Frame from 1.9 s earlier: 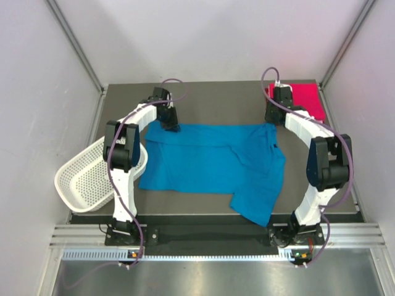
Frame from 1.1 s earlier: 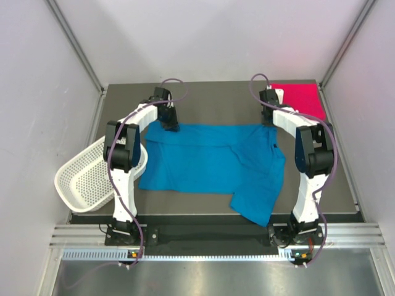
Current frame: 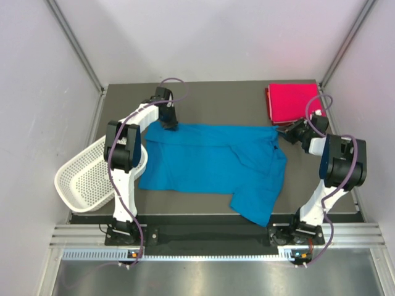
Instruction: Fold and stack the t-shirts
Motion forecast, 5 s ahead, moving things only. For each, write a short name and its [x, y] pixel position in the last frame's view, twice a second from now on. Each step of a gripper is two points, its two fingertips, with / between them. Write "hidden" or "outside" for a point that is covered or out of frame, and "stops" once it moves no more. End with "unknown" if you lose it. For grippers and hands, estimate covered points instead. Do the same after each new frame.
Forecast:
robot's left gripper: [174, 130]/[177, 130] [177, 126]/[181, 125] [202, 139]/[206, 138] [203, 145]/[206, 145] [201, 149]/[205, 148] [231, 164]/[237, 163] [238, 164]/[243, 164] [243, 161]/[243, 161] [233, 160]/[237, 160] [259, 170]/[267, 175] [251, 170]/[261, 176]
robot's right gripper: [277, 129]/[277, 129] [283, 135]/[286, 139] [285, 157]/[288, 159] [293, 173]/[293, 173] [291, 158]/[297, 164] [284, 138]/[291, 144] [282, 135]/[289, 141] [282, 136]/[288, 141] [280, 139]/[285, 144] stops

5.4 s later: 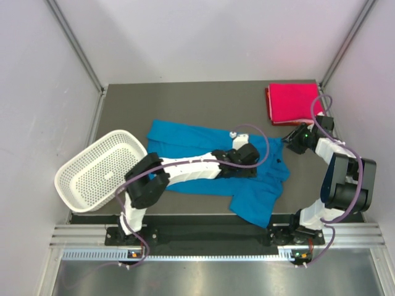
robot's left gripper: [242, 172]/[255, 172] [247, 171]/[258, 165] [243, 175]/[253, 169] [245, 170]/[246, 169] [246, 168]/[246, 168] [242, 171]/[242, 171] [233, 159]/[240, 158] [196, 130]/[202, 127] [194, 132]/[199, 129] [193, 130]/[198, 127] [193, 129]/[197, 126]
robot's right gripper: [283, 140]/[287, 146] [283, 141]/[287, 146] [283, 141]/[287, 146] [282, 142]/[287, 147] [282, 140]/[286, 145] [281, 141]/[285, 145] [276, 129]/[282, 131] [272, 137]/[281, 138] [275, 143]/[283, 143] [286, 145]/[289, 145] [285, 145]/[286, 146]

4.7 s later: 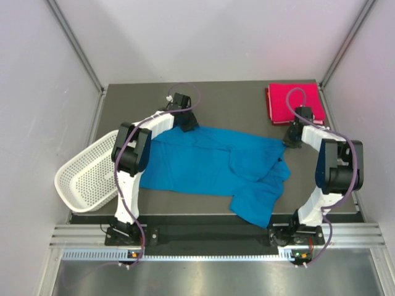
robot's left gripper: [193, 129]/[197, 126] [193, 128]/[198, 125] [193, 127]/[198, 124] [193, 127]/[198, 124] [193, 126]/[198, 123] [180, 123]/[186, 121] [149, 129]/[156, 127] [148, 137]/[155, 135] [154, 137]/[154, 137] [153, 138]/[153, 138] [150, 139]/[150, 139]
robot's right gripper: [286, 145]/[287, 145] [282, 142]/[282, 142] [280, 139]/[280, 139] [284, 143]/[284, 143] [287, 135]/[287, 135] [290, 131]/[294, 135] [282, 153]/[286, 157] [264, 171]/[269, 174] [264, 173]/[265, 173] [270, 168]/[270, 168] [273, 166]/[273, 166]

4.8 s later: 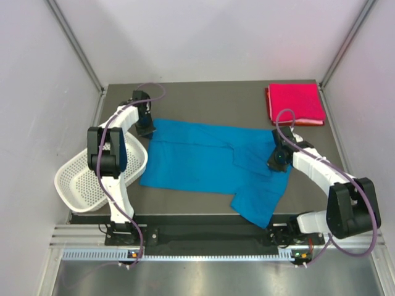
robot's left gripper: [151, 138]/[151, 138] [149, 139]/[149, 139] [149, 139]/[149, 139] [147, 132]/[152, 131] [159, 130]/[163, 129] [156, 130]/[160, 129] [154, 129]/[161, 127] [153, 127]/[161, 127] [149, 126]/[159, 126] [151, 124]/[158, 124] [154, 125]/[154, 125]
robot's right gripper: [272, 168]/[272, 168] [274, 165]/[274, 165] [276, 165]/[276, 165] [273, 166]/[279, 169] [265, 143]/[270, 145] [272, 141]/[276, 144] [266, 137]/[274, 140] [267, 131]/[275, 134] [278, 131]/[286, 134] [280, 135]/[286, 136] [282, 134]/[282, 134]

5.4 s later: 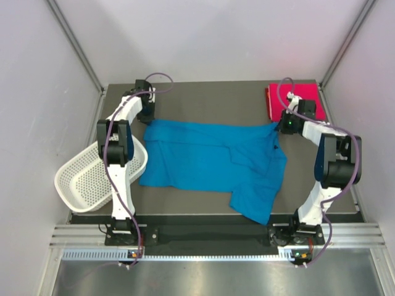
blue t-shirt: [218, 163] [222, 160] [229, 154] [234, 150] [235, 149] [235, 149] [235, 149] [235, 149] [235, 147] stops
robot's left gripper: [149, 125]/[149, 125] [153, 123]/[153, 123] [160, 117]/[160, 117] [159, 115]/[165, 114] [170, 116]/[177, 117] [171, 163]/[178, 165] [169, 164]/[177, 166] [169, 164]/[177, 165] [168, 163]/[175, 166] [168, 169]/[175, 174] [168, 174]/[172, 177]
robot's right gripper: [276, 130]/[276, 130] [281, 122]/[281, 122] [289, 112]/[289, 112] [291, 106]/[293, 106] [300, 114]/[307, 118] [289, 172]/[295, 178] [284, 196]/[290, 204] [280, 202]/[281, 203] [288, 180]/[288, 180] [283, 177]/[283, 177] [279, 178]/[279, 178]

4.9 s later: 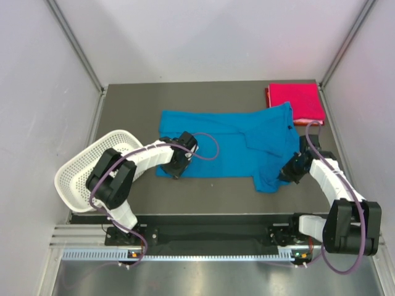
blue t-shirt: [234, 146] [235, 144] [234, 140] [233, 135] [233, 134] stops
robot's left gripper: [167, 173]/[173, 178] [169, 172]/[169, 172] [173, 153]/[173, 153] [171, 141]/[171, 141] [173, 136]/[173, 136] [171, 133]/[171, 133] [171, 130]/[172, 131] [164, 123]/[167, 124] [176, 132]/[177, 133] [177, 141]/[178, 141] [176, 143]/[177, 143]
robot's right gripper: [279, 178]/[279, 178] [285, 176]/[285, 176] [293, 157]/[293, 157] [290, 136]/[290, 136] [287, 129]/[287, 129] [285, 122]/[285, 122] [284, 118]/[284, 118] [281, 118]/[281, 118] [282, 120]/[282, 120] [277, 115]/[277, 115] [282, 111]/[287, 115]

